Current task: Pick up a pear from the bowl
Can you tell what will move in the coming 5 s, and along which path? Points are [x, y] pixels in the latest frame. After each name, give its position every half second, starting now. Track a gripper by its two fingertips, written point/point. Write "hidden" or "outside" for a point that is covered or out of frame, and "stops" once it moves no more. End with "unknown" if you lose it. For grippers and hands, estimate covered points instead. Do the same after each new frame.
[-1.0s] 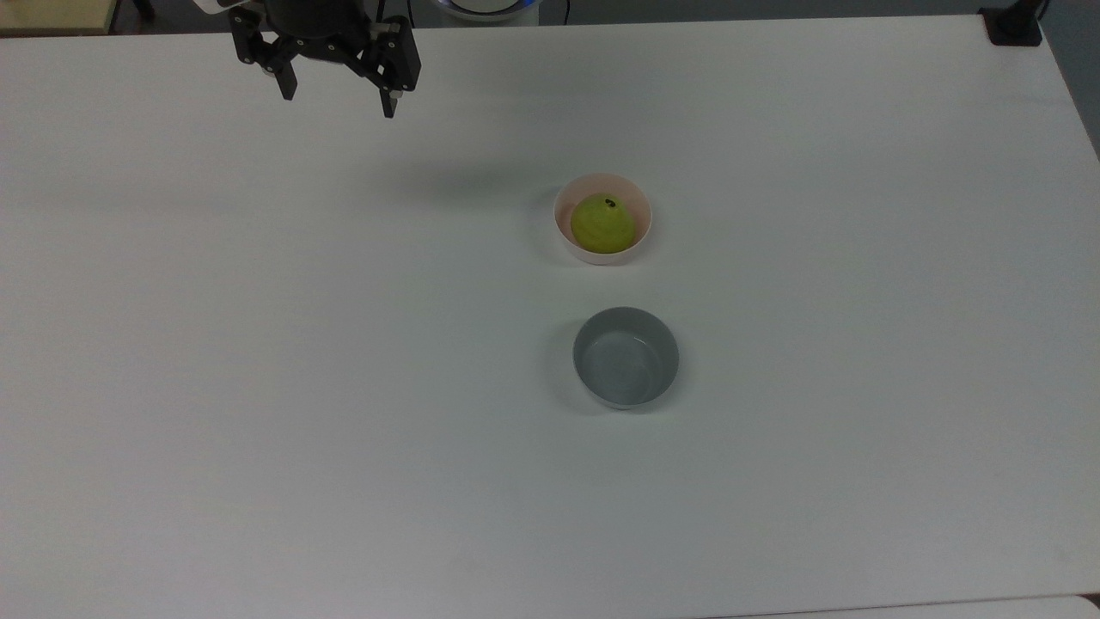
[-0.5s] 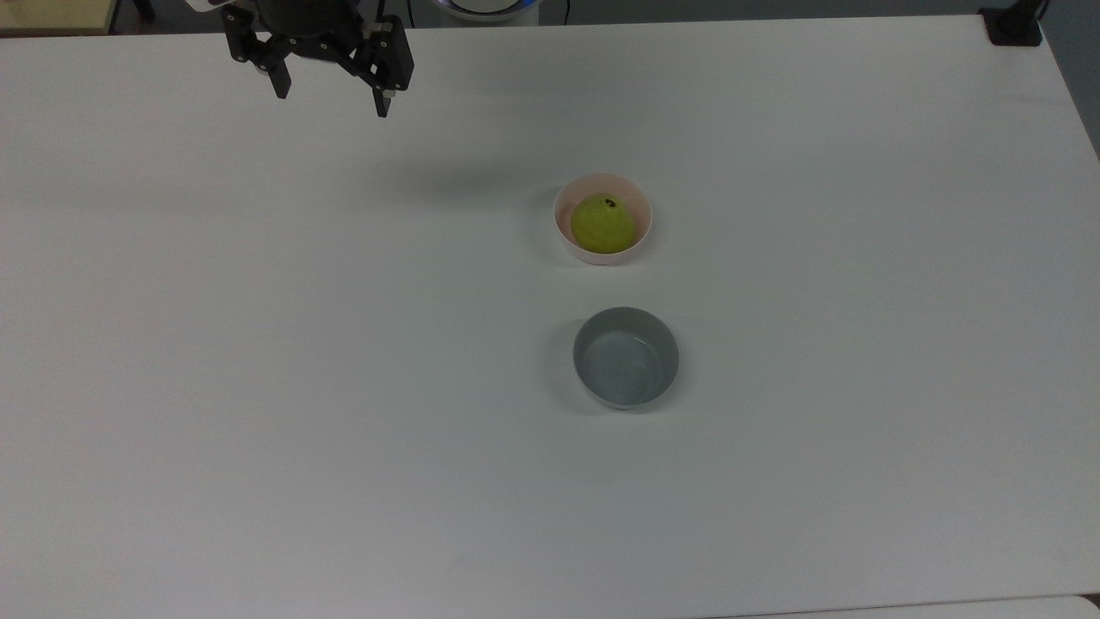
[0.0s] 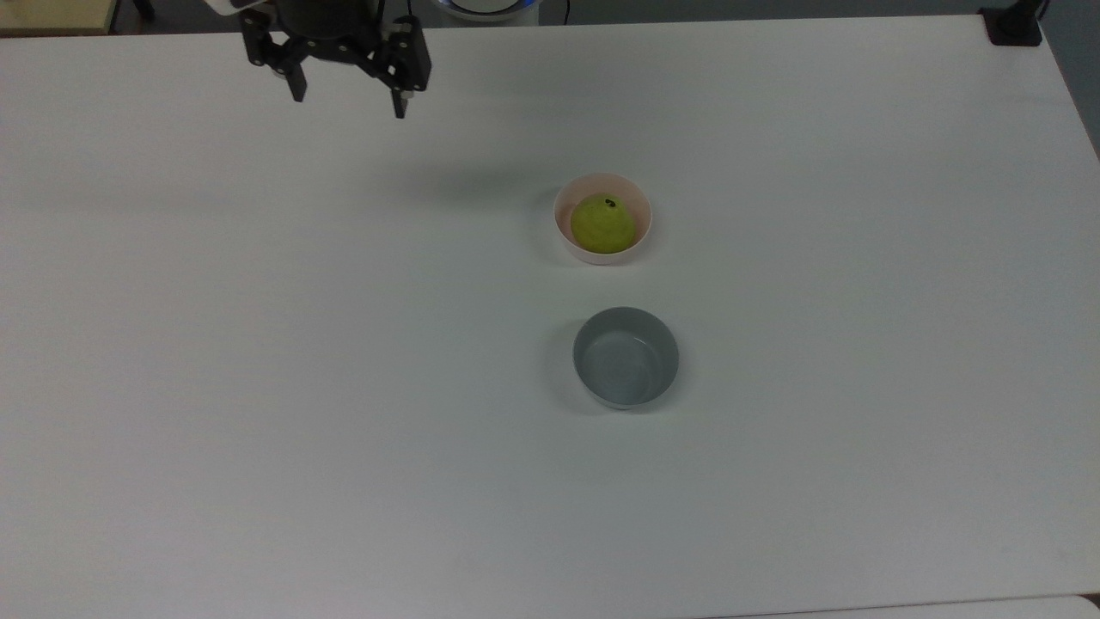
green pear: [603, 224] [603, 224] [603, 224] [603, 224] [603, 224] [603, 224] [607, 217] [615, 201] [576, 185] [447, 204] [435, 261]
gripper: [306, 94]/[397, 110] [424, 107]/[517, 110] [527, 110]/[615, 100] [558, 167]/[633, 150] [566, 206]/[632, 187] [567, 218]/[627, 198] [578, 220]/[622, 204] [582, 207]/[626, 190] [569, 169]/[620, 152] [387, 179]/[442, 169] [405, 254]/[453, 243]

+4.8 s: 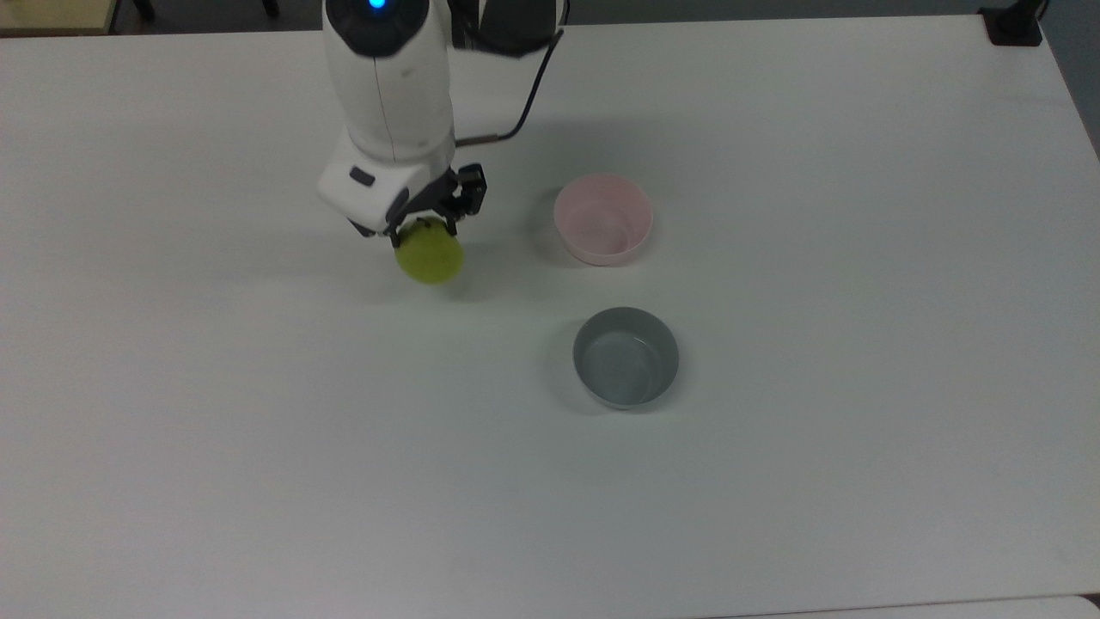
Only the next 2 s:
green pear: [428, 251] [446, 277] stops
gripper: [395, 228]/[446, 218] [417, 263]/[463, 252] [405, 264]/[478, 249] [357, 185]/[445, 188] [341, 118]/[431, 128]

